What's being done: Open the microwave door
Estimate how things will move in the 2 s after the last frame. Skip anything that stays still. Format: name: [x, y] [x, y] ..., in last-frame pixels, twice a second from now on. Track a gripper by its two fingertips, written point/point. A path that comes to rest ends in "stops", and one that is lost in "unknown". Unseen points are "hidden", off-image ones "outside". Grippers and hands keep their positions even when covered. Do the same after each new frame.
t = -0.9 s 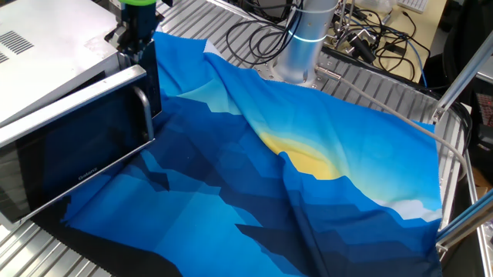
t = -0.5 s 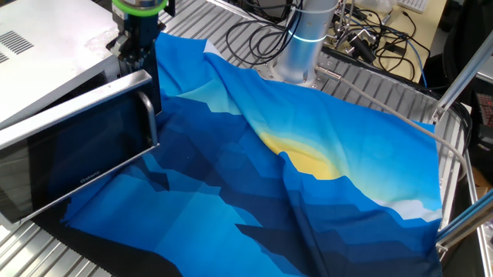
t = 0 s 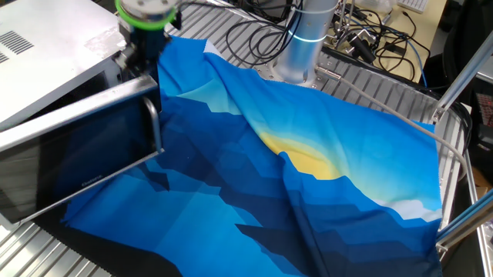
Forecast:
gripper: [146, 81]/[146, 81] [158, 89]/[158, 89] [171, 93]/[171, 93] [197, 102]/[197, 102] [220, 121]/[220, 121]

